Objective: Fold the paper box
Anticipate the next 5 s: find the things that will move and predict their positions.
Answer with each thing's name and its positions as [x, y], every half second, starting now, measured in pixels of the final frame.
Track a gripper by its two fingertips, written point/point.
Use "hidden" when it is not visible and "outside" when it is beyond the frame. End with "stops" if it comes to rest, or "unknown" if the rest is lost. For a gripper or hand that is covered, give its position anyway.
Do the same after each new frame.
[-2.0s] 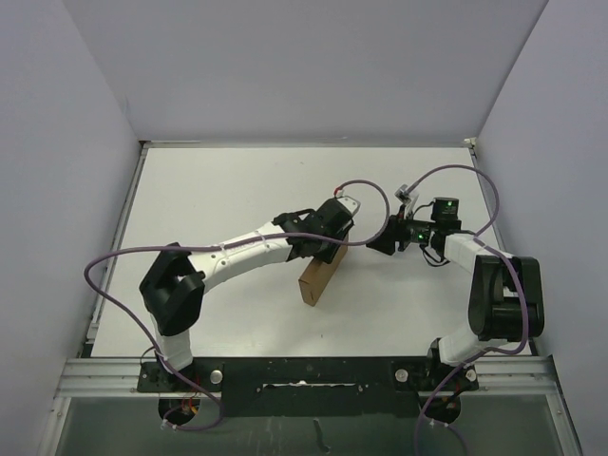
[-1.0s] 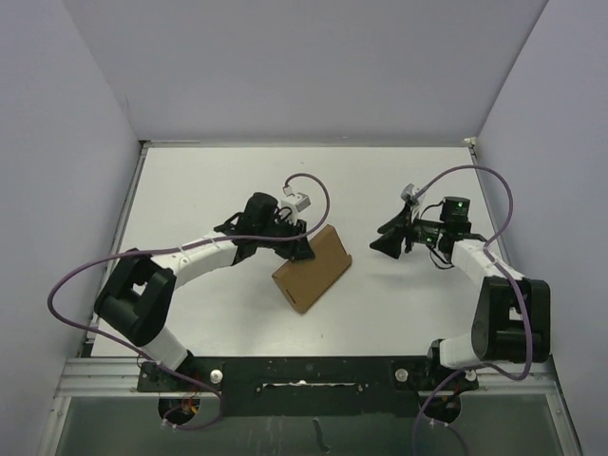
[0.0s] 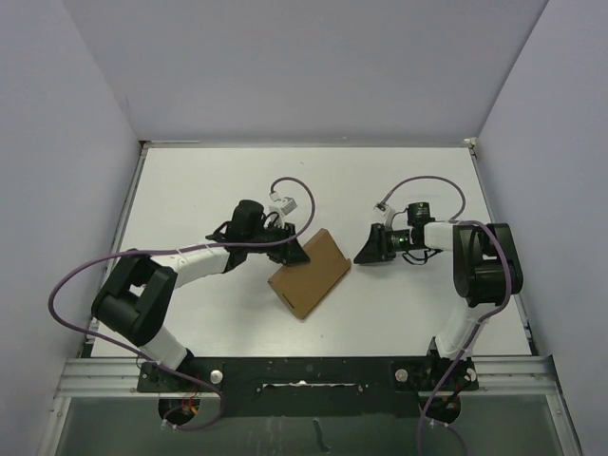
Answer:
brown cardboard box: [310, 274] [309, 274] [308, 274] [306, 275] [306, 277] [305, 277] [303, 276] [301, 274] stops
robot's left gripper: [304, 257]/[309, 259] [303, 257]/[308, 259] [302, 257]/[307, 259] [299, 259]/[303, 260] [294, 262]/[298, 261] [292, 260]/[297, 259] [290, 262]/[294, 261] [288, 259]/[292, 258] [285, 260]/[289, 258] stops
robot's right gripper: [354, 261]/[359, 261] [350, 260]/[353, 260] [347, 262]/[349, 262] [346, 262]/[347, 262] [345, 262]/[346, 262] [345, 259]/[345, 259] [343, 261]/[344, 261] [343, 260]/[347, 258] [339, 255]/[345, 247] [339, 249]/[342, 247] [337, 253]/[339, 252]

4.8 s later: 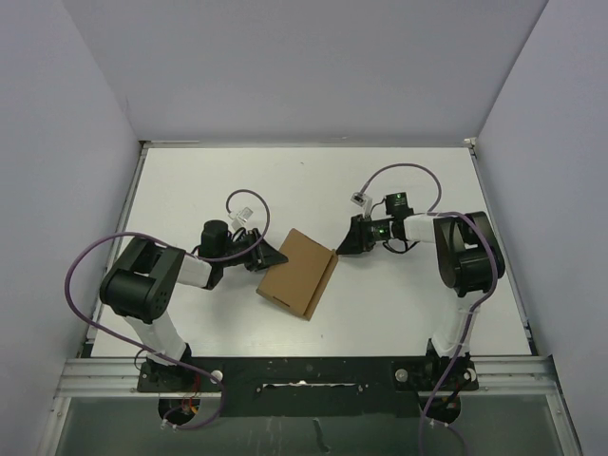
brown cardboard box: [297, 274] [296, 274] [295, 274] [295, 276] [295, 276] [294, 275] [293, 273] [293, 268] [292, 266] stops
robot's left gripper: [283, 261]/[286, 259] [282, 261]/[285, 258] [281, 261]/[284, 258] [281, 263]/[283, 260] [281, 262]/[284, 260] [279, 264]/[285, 259] [283, 256]/[287, 253] [284, 250]/[287, 247] [283, 247]/[285, 244] stops
robot's right gripper: [337, 252]/[340, 250] [334, 255]/[336, 254] [334, 256]/[334, 255] [334, 256]/[335, 256] [334, 256]/[335, 255] [334, 254]/[335, 253] [331, 251]/[332, 250] [332, 247]/[333, 246] [333, 247]/[334, 246] [331, 246]/[332, 244] [332, 242]/[334, 240]

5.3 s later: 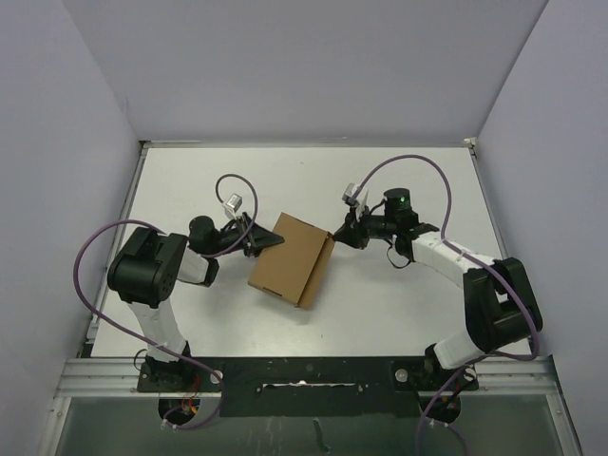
brown cardboard box: [291, 260] [288, 256] [288, 257] [287, 260] [286, 260] [285, 251] [282, 238] stops
robot's left gripper: [282, 242]/[283, 238] [280, 237]/[281, 233] [280, 239]/[280, 235] [279, 242]/[280, 238] [280, 243]/[280, 240] [277, 228]/[278, 229] [271, 217]/[272, 223] [272, 220]/[273, 226] stops
robot's right gripper: [332, 237]/[333, 235] [333, 237]/[334, 235] [331, 236]/[332, 234] [331, 239]/[331, 238] [331, 243]/[332, 241] [350, 236]/[355, 213] [347, 238]/[348, 216] [343, 224]/[343, 215] [341, 222]/[341, 216] [340, 228]/[341, 223] [338, 225]/[338, 222]

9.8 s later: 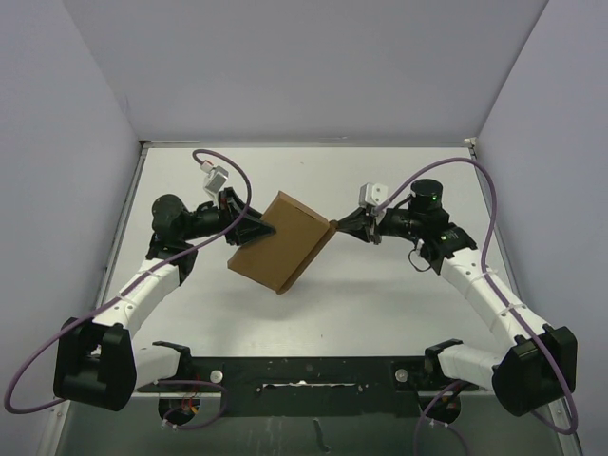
brown cardboard box: [280, 242] [278, 243] [276, 244] [275, 245] [276, 247] [277, 248] [280, 250] [284, 255] [288, 266] [288, 273] [289, 276]
robot's left gripper: [274, 222]/[275, 227] [273, 221]/[274, 226] [273, 221]/[274, 226] [272, 223]/[274, 227] [273, 225]/[276, 228] [276, 226]/[279, 230] [280, 228]/[282, 231] [284, 236]/[287, 239] [286, 247]/[290, 249] [286, 254]/[291, 255] [285, 258]/[291, 259]
robot's right gripper: [336, 227]/[336, 223] [332, 228]/[333, 226] [329, 231]/[330, 229] [328, 234]/[328, 232] [328, 236]/[328, 234] [329, 238]/[329, 236] [330, 238]/[331, 236] [332, 243]/[332, 241] [329, 255]/[329, 253] [327, 263]/[328, 261] [327, 257]/[328, 250]

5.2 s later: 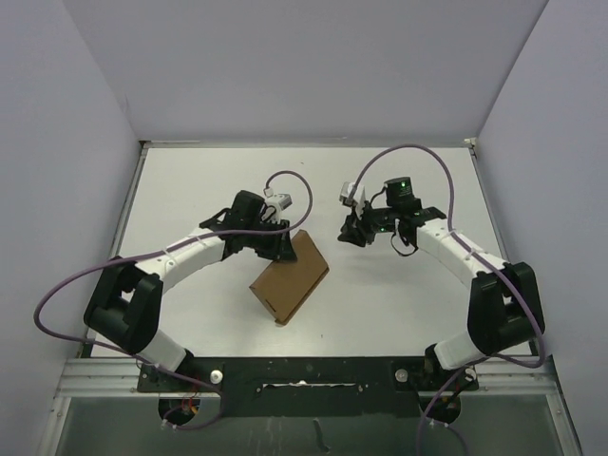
brown cardboard box: [290, 277] [301, 276] [310, 276] [304, 269] [297, 263] [295, 264] [292, 265] [288, 263] stops
robot's left gripper: [288, 257]/[295, 259] [304, 259]/[312, 263] [314, 261]/[322, 266] [298, 249]/[307, 251] [289, 248]/[296, 247] [286, 251]/[292, 248] [278, 253]/[283, 250] [272, 252]/[277, 248] stops
robot's right gripper: [338, 238]/[340, 231] [357, 223]/[360, 216] [373, 214]/[377, 207] [372, 216]/[377, 207] [359, 237]/[362, 221] [346, 272]/[342, 246] [333, 307]/[323, 288] [320, 313]/[314, 306] [314, 311]/[310, 306] [310, 307]/[307, 302] [310, 307]/[307, 304]

